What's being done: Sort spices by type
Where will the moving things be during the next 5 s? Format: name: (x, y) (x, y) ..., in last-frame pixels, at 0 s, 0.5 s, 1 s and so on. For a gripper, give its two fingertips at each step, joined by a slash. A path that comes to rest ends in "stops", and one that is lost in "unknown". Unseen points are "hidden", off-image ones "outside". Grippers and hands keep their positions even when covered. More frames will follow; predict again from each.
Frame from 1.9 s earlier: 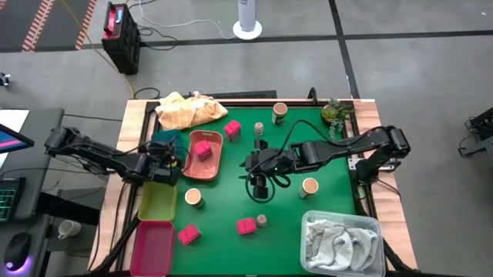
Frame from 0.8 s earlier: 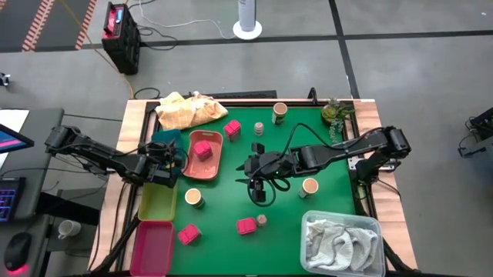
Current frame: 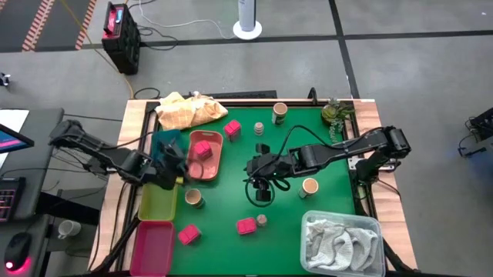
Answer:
spice jar with tan lid: (195, 199) (195, 199) hidden hidden hidden hidden hidden (158, 202) stops
robot's left gripper: (192, 152)/(197, 160) (204, 194)/(205, 207) (202, 188)/(202, 207) (197, 183)/(199, 202) (197, 187)/(199, 201) (192, 185)/(194, 199) (164, 187)/(167, 202) (159, 195)/(163, 209) (157, 193)/(164, 210) (175, 168)/(183, 186) (185, 165)/(192, 184)
robot's right gripper: (244, 181)/(244, 171) (244, 171)/(246, 161) (244, 171)/(246, 161) (245, 176)/(246, 165) (245, 178)/(246, 167) (245, 177)/(246, 167) (245, 178)/(246, 168) (244, 179)/(245, 169) (244, 179)/(245, 168) (246, 148)/(249, 138) (257, 150)/(257, 140)

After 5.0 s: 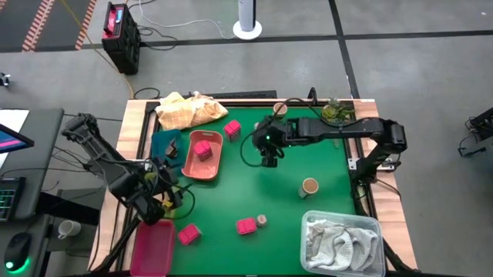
spice jar with tan lid: (308, 189) (308, 189) (308, 189) (308, 189) hidden hidden hidden hidden (278, 170) (247, 161) (232, 170)
robot's left gripper: (185, 165)/(192, 184) (187, 158)/(195, 176) (188, 149)/(196, 167) (189, 147)/(196, 164) (189, 149)/(195, 166) (188, 149)/(194, 167) (188, 150)/(194, 168) (187, 152)/(193, 170) (198, 158)/(202, 177) (221, 161)/(223, 180) (231, 161)/(233, 180)
robot's right gripper: (257, 150)/(257, 140) (284, 172)/(285, 161) (293, 192)/(295, 176) (306, 195)/(310, 175) (309, 195)/(314, 175) (314, 191)/(321, 173) (308, 195)/(312, 176) (303, 190)/(304, 174) (276, 175)/(278, 161) (252, 169)/(254, 155) (235, 179)/(235, 163)

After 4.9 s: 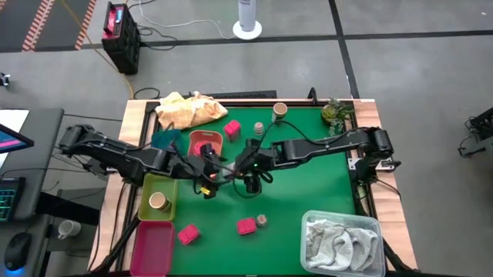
spice jar with tan lid: (233, 170) (231, 168) (229, 167) (240, 168) (243, 169) (243, 169) (243, 168) (242, 167) (240, 167) (236, 169) (214, 173)
robot's left gripper: (228, 161)/(230, 180) (233, 163)/(234, 179) (225, 162)/(226, 177) (238, 162)/(239, 178) (246, 158)/(247, 176) (246, 160)/(247, 179) (239, 156)/(241, 177) (241, 153)/(241, 175) (246, 153)/(246, 175) (245, 158)/(244, 175) (220, 169)/(219, 185)
robot's right gripper: (238, 178)/(238, 162) (234, 182)/(234, 164) (251, 174)/(252, 153) (244, 180)/(247, 162) (236, 179)/(238, 159) (236, 181)/(237, 163) (239, 177)/(241, 160) (240, 177)/(242, 160) (241, 177)/(244, 160) (242, 178)/(243, 161) (244, 180)/(246, 160)

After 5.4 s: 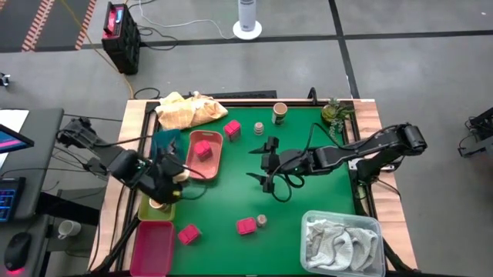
spice jar with tan lid: (179, 175) (163, 177) (162, 180) stops
pink spice container: (190, 235) (190, 235) (190, 235) (190, 235) (190, 235) (190, 235) (190, 235) (190, 234) hidden (202, 172) (202, 168)
robot's left gripper: (184, 166)/(188, 180) (163, 169)/(172, 180) (159, 172)/(169, 184) (168, 172)/(176, 187) (194, 213)/(197, 232) (188, 220)/(195, 237) (188, 221)/(196, 237) (185, 224)/(191, 240) (189, 219)/(192, 230) (199, 179)/(202, 189) (202, 157)/(205, 167)
robot's right gripper: (246, 173)/(249, 153) (246, 173)/(249, 152) (247, 174)/(249, 153) (246, 173)/(249, 153) (251, 166)/(256, 147) (250, 155)/(255, 137) (248, 152)/(252, 133) (248, 152)/(252, 133) (248, 153)/(253, 134) (252, 162)/(257, 144) (253, 169)/(256, 150)

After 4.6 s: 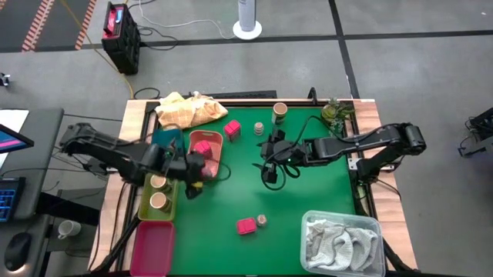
pink spice container: (246, 226) (246, 226) (246, 226) (246, 226) (246, 226) (246, 226) (244, 224) (227, 220) (213, 218) stops
robot's left gripper: (199, 170)/(203, 179) (203, 157)/(205, 167) (200, 163)/(203, 175) (205, 156)/(208, 171) (209, 163)/(210, 180) (199, 162)/(201, 180) (197, 161)/(200, 179) (205, 167)/(207, 185) (204, 192)/(203, 209) (215, 210)/(212, 227) (216, 210)/(213, 226)
robot's right gripper: (252, 164)/(257, 146) (253, 169)/(257, 150) (253, 169)/(257, 150) (253, 169)/(257, 151) (255, 222)/(253, 201) (248, 234)/(246, 213) (250, 232)/(248, 215) (239, 206)/(239, 200) (243, 200)/(242, 194) (248, 181)/(248, 168) (247, 164)/(248, 152)

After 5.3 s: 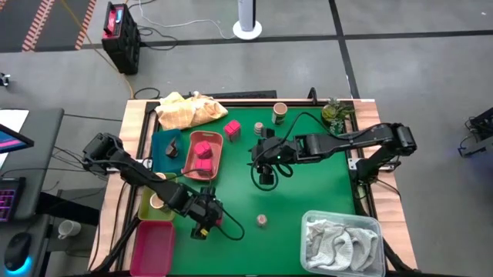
pink spice container: (204, 167) (204, 167) (204, 167) (204, 167) (204, 168) (205, 171) (206, 177) stops
pink spice container: (213, 218) hidden hidden hidden (202, 143) (203, 148) stops
pink spice container: (203, 150) (203, 150) (204, 150) (204, 152) (205, 153) (208, 158) stops
robot's left gripper: (217, 209)/(213, 224) (216, 206)/(214, 218) (212, 163)/(214, 174) (203, 125)/(208, 135) (197, 131)/(201, 141) (204, 145)/(206, 155) (206, 146)/(206, 157) (208, 147)/(207, 160) (219, 136)/(221, 150) (229, 121)/(235, 133) (228, 122)/(235, 136)
robot's right gripper: (247, 163)/(248, 151) (247, 163)/(248, 151) (252, 156)/(254, 144) (250, 158)/(252, 146) (250, 160)/(252, 148) (249, 160)/(252, 148) (249, 161)/(251, 149) (248, 161)/(250, 149) (251, 161)/(254, 149) (261, 154)/(264, 142) (266, 153)/(270, 141)

